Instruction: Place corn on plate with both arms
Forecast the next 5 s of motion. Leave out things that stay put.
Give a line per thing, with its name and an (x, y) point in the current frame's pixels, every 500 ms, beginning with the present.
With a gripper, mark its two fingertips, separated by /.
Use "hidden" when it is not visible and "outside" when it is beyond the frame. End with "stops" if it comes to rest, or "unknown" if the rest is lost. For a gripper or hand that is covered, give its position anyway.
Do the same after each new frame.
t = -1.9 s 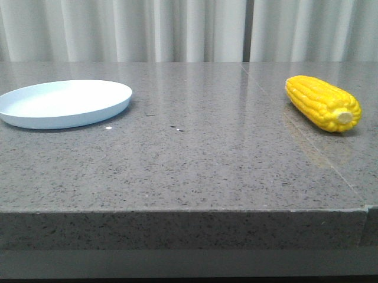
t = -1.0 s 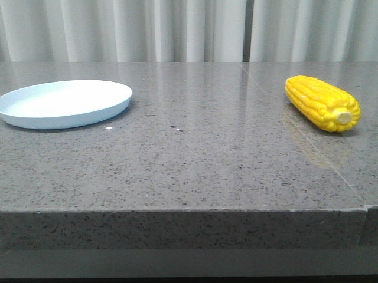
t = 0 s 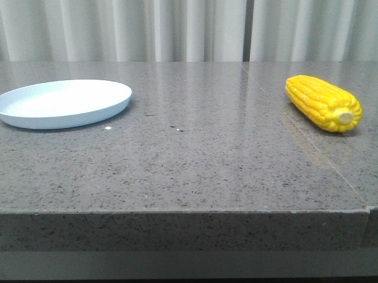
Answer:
light blue plate: (64, 104) (64, 104) (64, 104) (64, 104) (64, 104) (64, 104) (64, 104) (64, 104) (64, 104) (95, 96) (127, 87)
robot's left gripper: outside outside outside outside outside outside outside outside/(14, 69) outside/(31, 100) (7, 97)/(14, 97) (39, 67)/(40, 67)

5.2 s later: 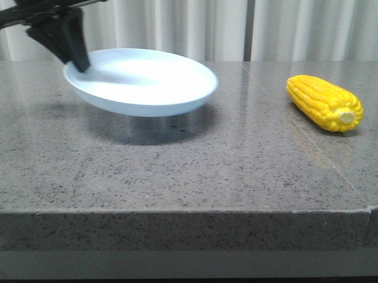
light blue plate: (141, 83) (152, 94) (163, 106) (170, 113) stops
yellow corn cob: (324, 103) (324, 103) (324, 103) (324, 103) (324, 103) (324, 103) (324, 103) (324, 103) (324, 103) (294, 96) (241, 83)
robot's left gripper: (82, 57)/(83, 56) (114, 83)/(115, 83) (83, 76)/(105, 74) outside outside outside outside stops
robot's right gripper: outside outside outside outside outside outside outside outside (303, 90)/(352, 96) (303, 114)/(333, 118) (262, 50)/(291, 56)

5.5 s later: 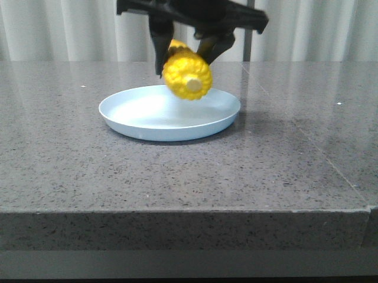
yellow corn cob: (185, 70) (178, 100) stops
robot's right gripper: (167, 83)/(197, 85) (157, 109)/(197, 110) (177, 37)/(211, 44) outside outside outside outside outside stops

